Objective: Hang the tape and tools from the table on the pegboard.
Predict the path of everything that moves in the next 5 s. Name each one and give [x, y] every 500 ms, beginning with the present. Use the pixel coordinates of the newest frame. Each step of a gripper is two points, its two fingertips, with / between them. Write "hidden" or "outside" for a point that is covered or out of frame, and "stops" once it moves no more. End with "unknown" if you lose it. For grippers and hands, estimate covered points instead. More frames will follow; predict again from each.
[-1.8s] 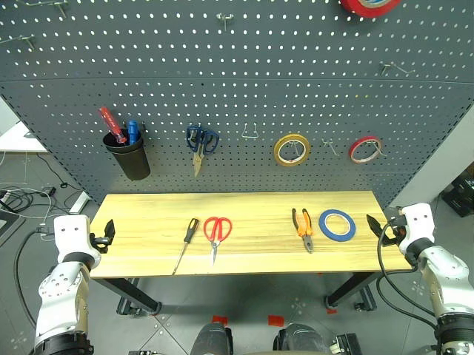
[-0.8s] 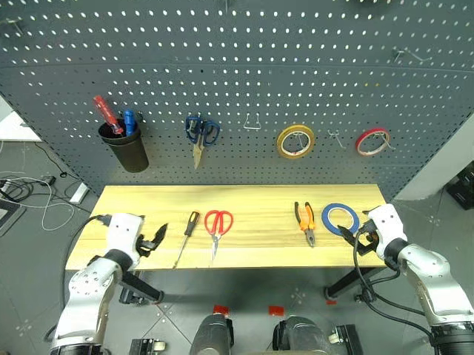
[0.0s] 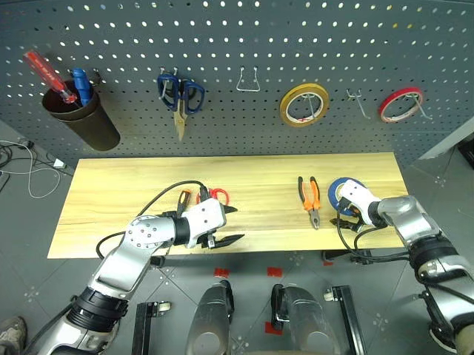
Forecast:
blue tape roll: [347, 196] [358, 201] [376, 155] [356, 103] [334, 106] [347, 108] [347, 108] [346, 107] [346, 107] [349, 108] [352, 108]
orange-handled pliers: [310, 202] [315, 203] [305, 197] [304, 198] [301, 197] [309, 198] [289, 152] [269, 105] [249, 52] [236, 16] [238, 43]
black and orange screwdriver: [178, 218] [181, 217] [174, 218] [170, 219] [168, 220] [175, 217] [174, 217] [174, 217] [174, 217] stops
left gripper: [238, 210]/[245, 234] [256, 211]/[262, 237] [264, 176]/[276, 200] [264, 163]/[278, 186] [242, 186]/[254, 209] [227, 208]/[235, 232] [212, 188]/[225, 209] [197, 168]/[215, 186] [181, 147]/[205, 163] [175, 132]/[201, 147] [179, 135]/[205, 149]
right gripper: [330, 220]/[350, 206] [353, 216]/[358, 212] [360, 173]/[371, 175] [341, 121]/[351, 124] [303, 202]/[333, 189] [300, 209]/[321, 206] [282, 168]/[299, 166] [263, 127]/[277, 125] [245, 81]/[256, 78] [233, 49]/[244, 46] [235, 71]/[246, 68]

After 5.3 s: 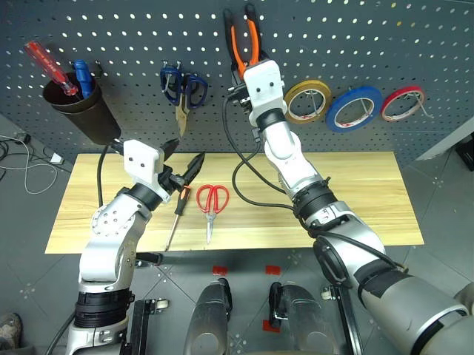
blue tape roll: [354, 109] [352, 108] [351, 108] [352, 110] [351, 110] [349, 109] [347, 109] stops
orange-handled pliers: [244, 53] [254, 60] [253, 62] [255, 64] [253, 63] [250, 63] [248, 63] [245, 64] [244, 63] [244, 62] [247, 66]
red-handled scissors: [212, 209] [212, 209] [212, 208] [210, 208] [205, 202] [182, 168] [170, 115] [177, 112] [174, 108] [173, 106] [177, 107]
black and orange screwdriver: [178, 214] [178, 214] [178, 215] [180, 215] [179, 215] [177, 215] [176, 215] [175, 216] [174, 216] [173, 216] [126, 149]
left gripper: [179, 139]/[205, 152] [186, 182]/[215, 190] [190, 220]/[221, 224] [198, 220]/[214, 222] [197, 215]/[204, 216] [170, 185]/[180, 185] [156, 137]/[165, 138] [170, 138]/[184, 140] [164, 193]/[197, 195] [163, 206]/[192, 210] [113, 137]/[139, 139]
right gripper: [241, 80]/[251, 77] [231, 149]/[258, 131] [230, 228]/[248, 199] [239, 231]/[256, 203] [244, 224]/[263, 197] [247, 186]/[274, 158] [244, 159]/[276, 131] [229, 161]/[260, 130] [214, 193]/[241, 160] [208, 220]/[229, 185] [203, 200]/[226, 165]

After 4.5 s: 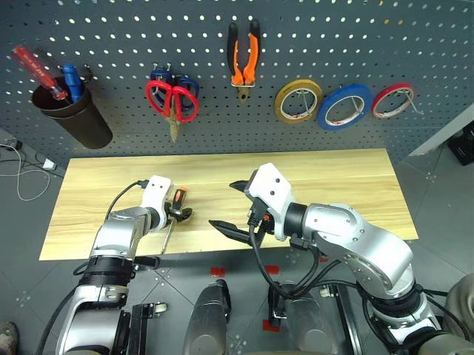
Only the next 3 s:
blue tape roll: [344, 107] [344, 111] [344, 114] [343, 116] [342, 117] [343, 120] [338, 127]
orange-handled pliers: [244, 62] [247, 66] [250, 70] [250, 72] [249, 72] [254, 77] [255, 86]
red-handled scissors: [173, 106] [177, 107] [181, 109] [182, 110] [181, 110] [185, 112] [190, 119]
black and orange screwdriver: [173, 216] [126, 149] [79, 81] [41, 35] [35, 57] [77, 97] [114, 107]
left gripper: [163, 206]/[192, 210] [113, 137]/[139, 139] [62, 68]/[85, 67] [20, 17]/[41, 13] [9, 27]/[32, 26] [50, 69]/[101, 74] [116, 183]/[156, 183]
right gripper: [208, 220]/[229, 185] [203, 200]/[226, 165] [198, 181]/[223, 144] [186, 162]/[213, 125] [183, 164]/[209, 127] [199, 164]/[224, 129] [268, 189]/[294, 172]

